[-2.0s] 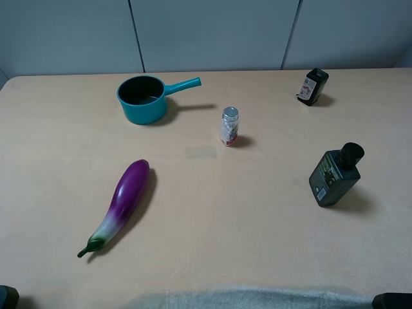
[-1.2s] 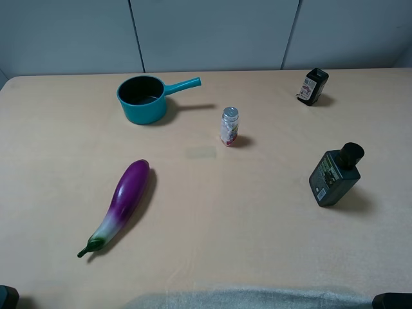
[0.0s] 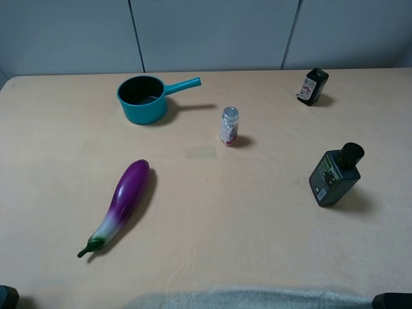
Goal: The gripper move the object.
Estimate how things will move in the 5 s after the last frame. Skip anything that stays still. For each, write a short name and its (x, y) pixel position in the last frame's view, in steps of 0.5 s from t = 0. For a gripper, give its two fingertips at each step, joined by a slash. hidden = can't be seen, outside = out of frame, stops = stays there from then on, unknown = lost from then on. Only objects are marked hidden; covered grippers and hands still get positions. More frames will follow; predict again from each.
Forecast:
black robot gripper: outside (398, 70)/(409, 57) (374, 54)/(387, 42) (343, 57)/(357, 44) (322, 70)/(336, 56) (310, 76)/(325, 62) (311, 79)/(326, 66) (308, 89)/(323, 75) (303, 95)/(318, 80) (302, 95)/(315, 84) (308, 87)/(317, 81)

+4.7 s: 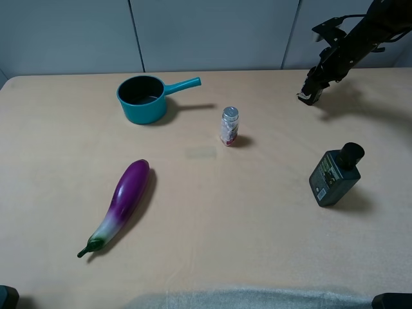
small black rectangular bottle with label: (313, 86) (318, 77) (323, 68) (326, 58) (323, 48) (307, 40) (267, 41) (210, 59) (152, 85) (117, 113) (93, 140)
black robot gripper: (305, 93)/(314, 86) (309, 83)/(319, 77) (314, 74)/(323, 68) (317, 63)/(327, 57) (312, 53)/(323, 48) (295, 46)/(308, 40) (255, 48)/(271, 40) (198, 66)/(216, 58) (140, 93)/(160, 83) (107, 121)/(127, 110) (83, 149)/(104, 136)

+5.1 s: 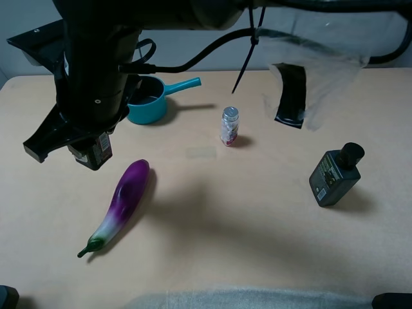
small black rectangular bottle with label: (88, 146) (78, 149) (80, 158) (80, 170) (82, 173) (84, 175) stops
black robot gripper: (78, 155)/(99, 142) (70, 158)/(90, 145) (73, 166)/(93, 154) (74, 178)/(93, 166) (72, 186)/(98, 166) (70, 193)/(104, 162) (63, 189)/(102, 153) (69, 196)/(111, 153) (70, 178)/(111, 134) (113, 145)/(152, 103) (167, 112)/(200, 72)

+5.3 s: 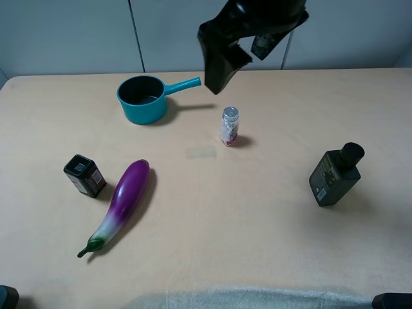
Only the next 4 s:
black robot gripper: (213, 91)/(242, 55) (304, 75)/(327, 40) (402, 84)/(411, 62) outside outside outside outside outside outside

